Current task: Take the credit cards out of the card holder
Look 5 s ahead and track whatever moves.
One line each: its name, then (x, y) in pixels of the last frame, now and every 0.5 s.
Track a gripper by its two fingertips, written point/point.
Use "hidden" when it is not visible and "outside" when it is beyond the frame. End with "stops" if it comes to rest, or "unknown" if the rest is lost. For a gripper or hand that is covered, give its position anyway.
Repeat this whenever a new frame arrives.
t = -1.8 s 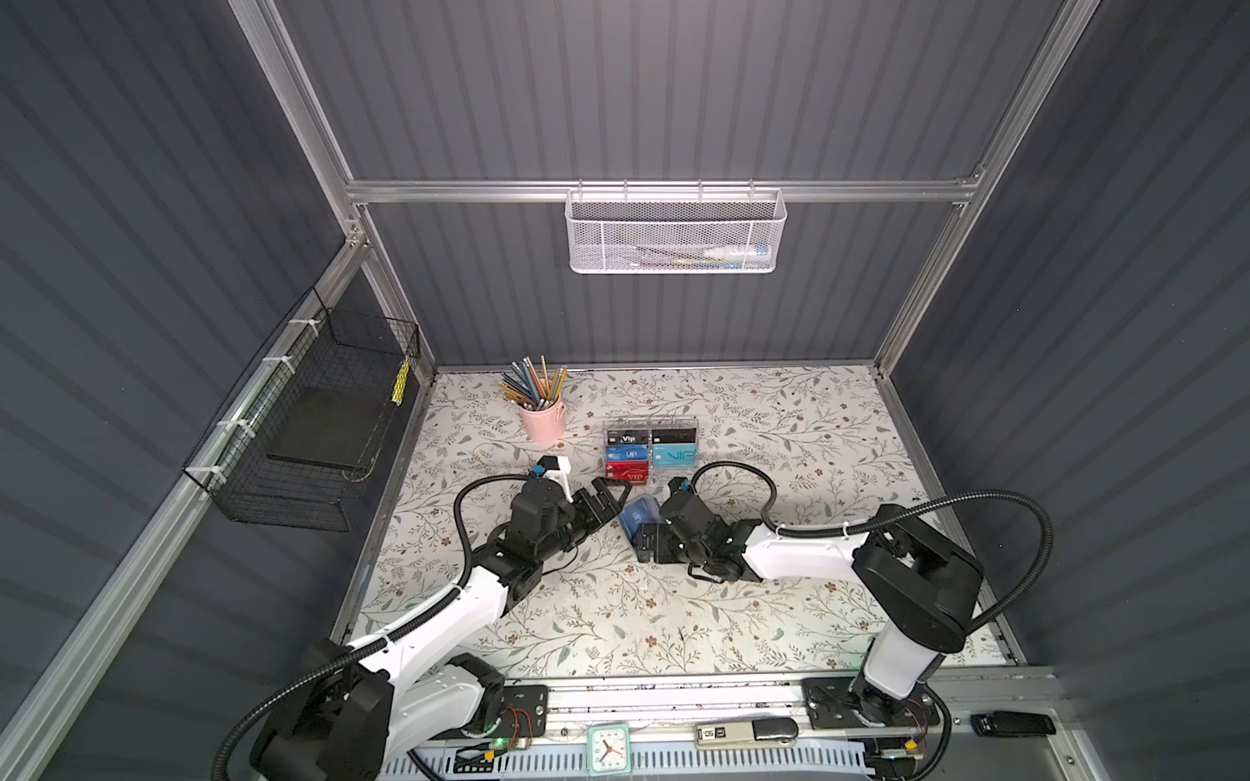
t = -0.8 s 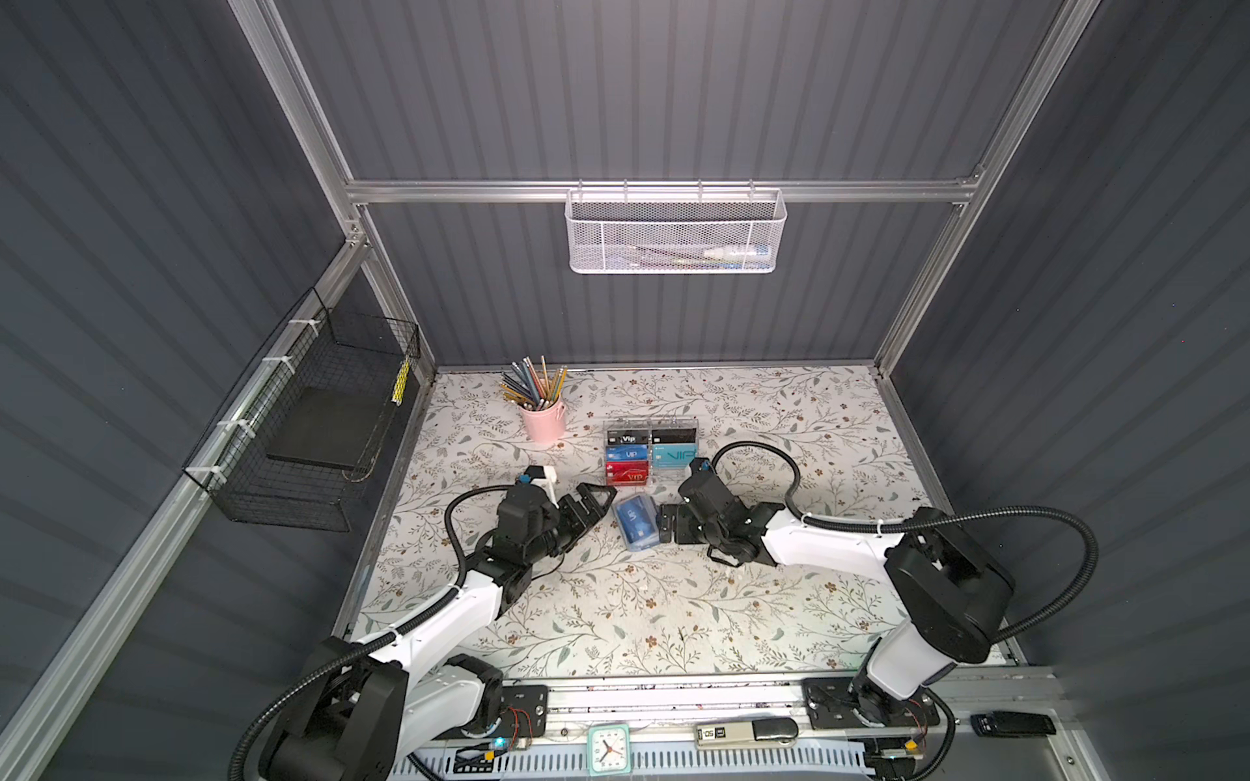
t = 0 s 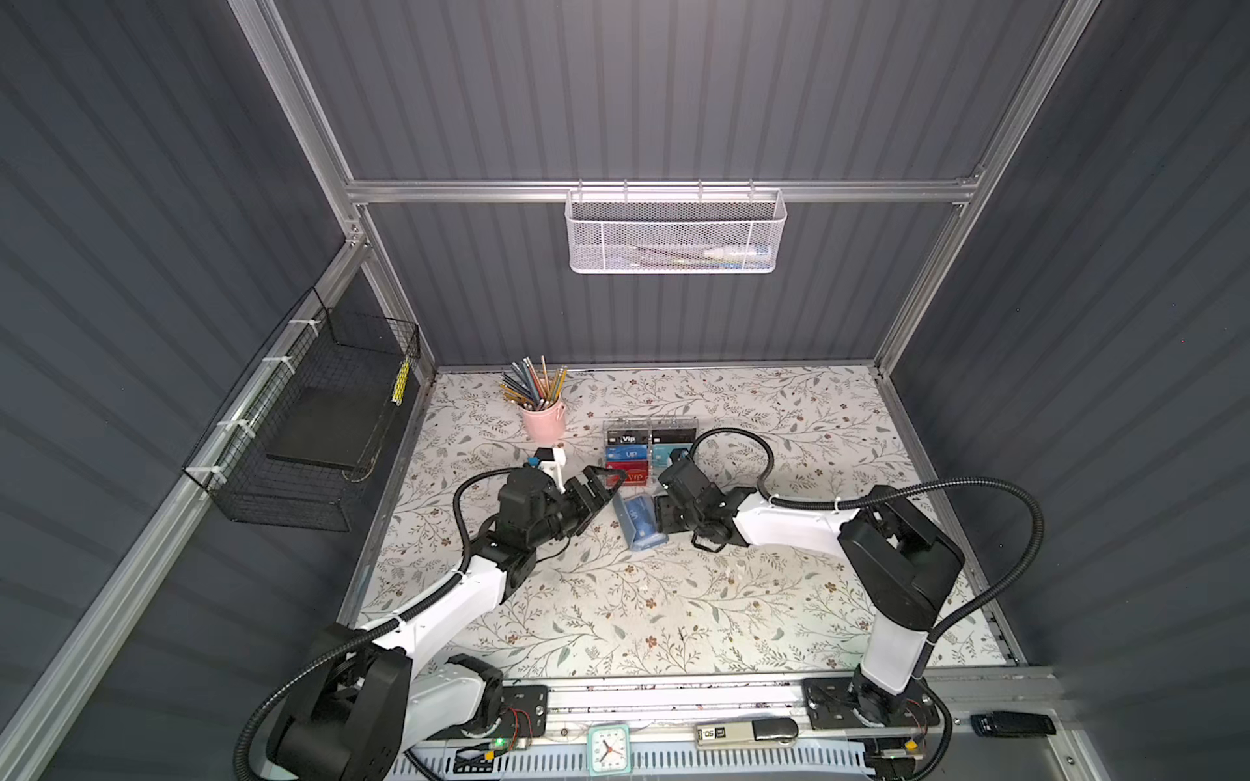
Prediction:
robot's left gripper: (603, 499)/(625, 474) (606, 499)/(626, 473) (632, 488)/(652, 463) (640, 497)/(659, 468) (632, 519)/(654, 491) (624, 525)/(649, 498) (624, 523)/(648, 498) (623, 526)/(646, 500) (625, 526)/(646, 502) (631, 523)/(648, 505) (635, 519)/(651, 505)
robot's right gripper: (655, 509)/(684, 506) (666, 508)/(671, 507) (683, 502)/(685, 502) (690, 507)/(692, 507) (691, 509)/(693, 509) (685, 516)/(698, 515) (674, 514)/(694, 512) (662, 515)/(686, 512) (668, 510)/(686, 509) stops

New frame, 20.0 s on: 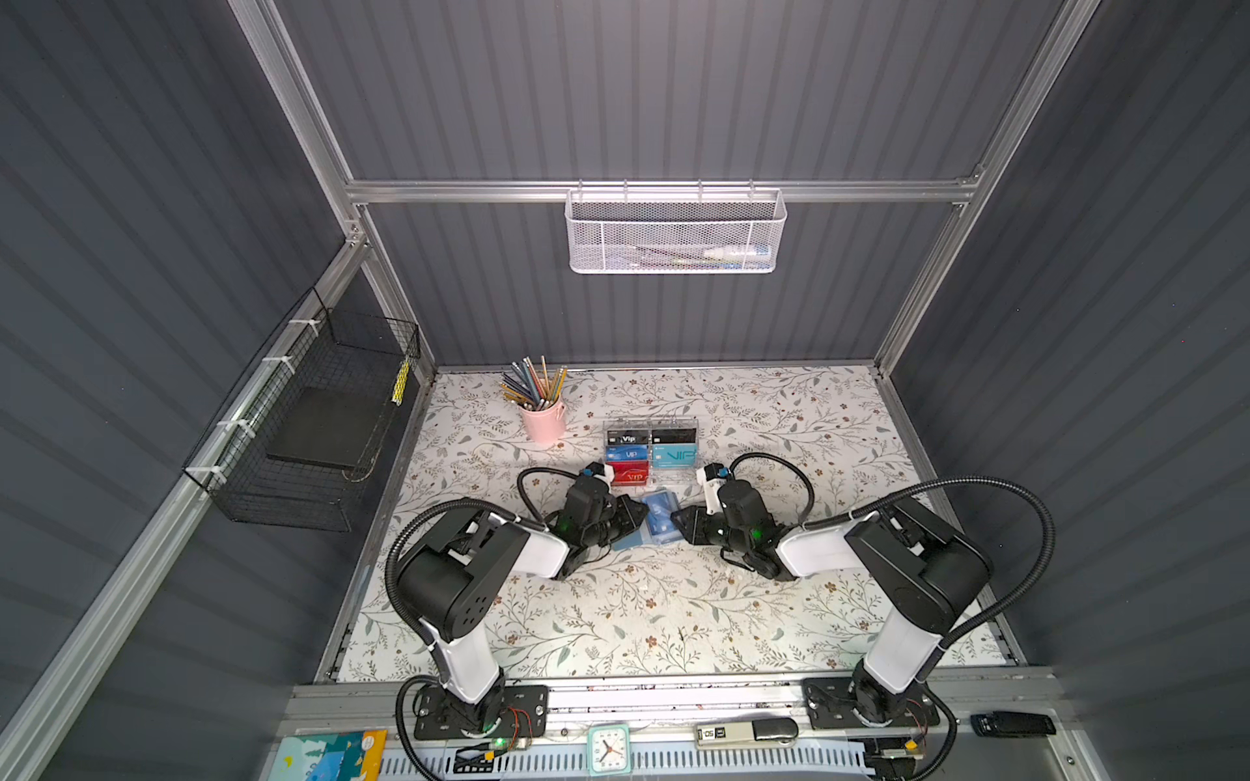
blue credit card: (658, 514) (658, 514) (658, 512) (658, 512) (658, 512) (658, 512) (656, 512) (656, 512) (654, 508) (650, 492) (641, 468)
robot's left gripper: (645, 510)/(649, 508) (644, 509)/(648, 507) (645, 507)/(649, 505) (646, 506)/(650, 503) (649, 503)/(653, 501) (650, 503)/(651, 502) (648, 506)/(649, 506) (650, 507)/(650, 506) (650, 499)/(651, 499) (648, 486)/(649, 486) (638, 455)/(639, 455)
robot's right gripper: (671, 520)/(680, 520) (670, 519)/(679, 520) (669, 520)/(679, 521) (668, 520)/(679, 521) (667, 520)/(677, 521) (667, 520)/(678, 521) (666, 523)/(681, 524) (666, 527)/(688, 528) (667, 529)/(700, 529) (684, 525)/(720, 526) (689, 511)/(726, 512)

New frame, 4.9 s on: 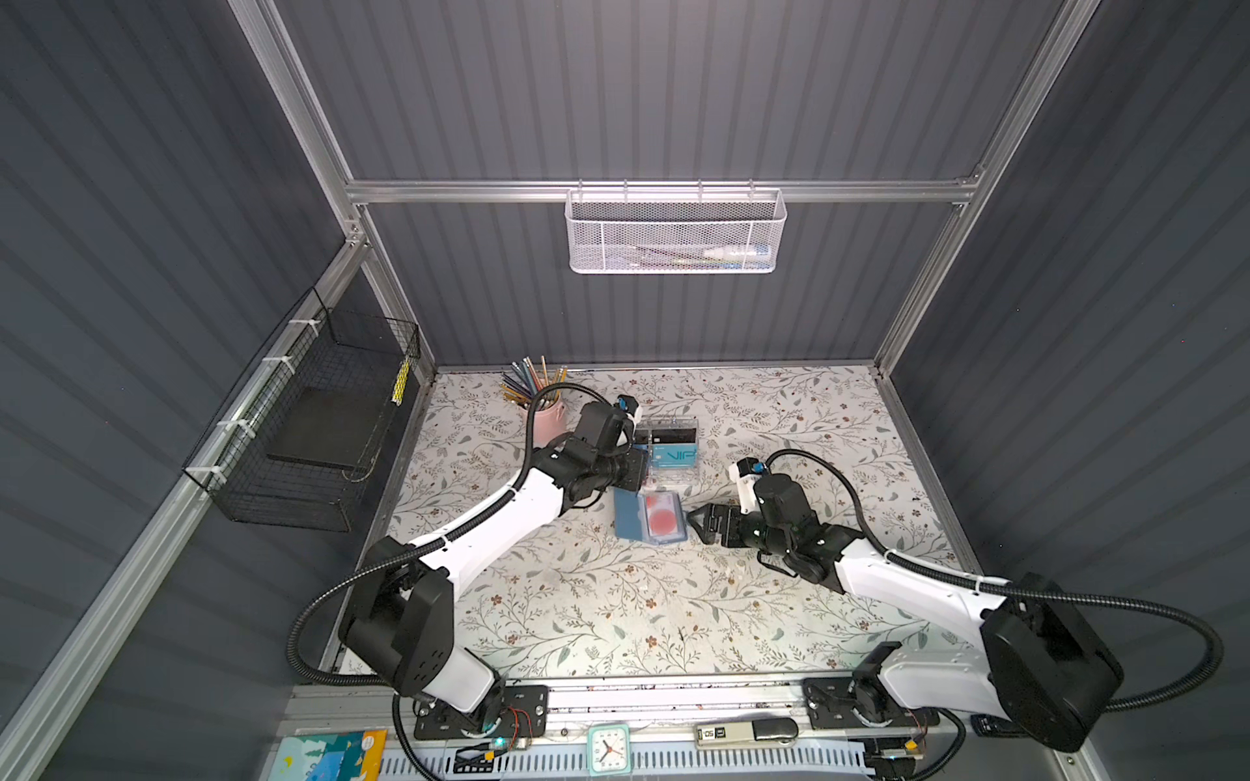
robot's left gripper: (640, 462)/(641, 462) (636, 439)/(637, 440) (627, 445)/(627, 446) (631, 447)/(631, 448) (631, 442)/(632, 443) (632, 443)/(632, 444) (632, 444)/(632, 445) (629, 450)/(629, 451) (628, 452)/(628, 453) (628, 445)/(628, 452) (628, 439)/(629, 448)
robot's right gripper: (689, 516)/(727, 518) (686, 492)/(724, 493) (686, 484)/(725, 484) stops

